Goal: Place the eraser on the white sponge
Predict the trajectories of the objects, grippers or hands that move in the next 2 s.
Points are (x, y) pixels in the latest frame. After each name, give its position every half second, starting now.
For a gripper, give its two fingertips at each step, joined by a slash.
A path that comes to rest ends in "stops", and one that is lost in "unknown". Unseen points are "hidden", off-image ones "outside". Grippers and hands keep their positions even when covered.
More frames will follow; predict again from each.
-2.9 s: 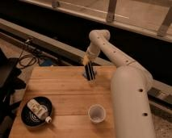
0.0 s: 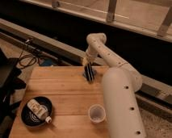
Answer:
robot's right gripper: (86, 66)/(91, 64) (89, 64)/(90, 64) (90, 64)/(93, 63) (85, 66)/(94, 62) (83, 67)/(94, 62)

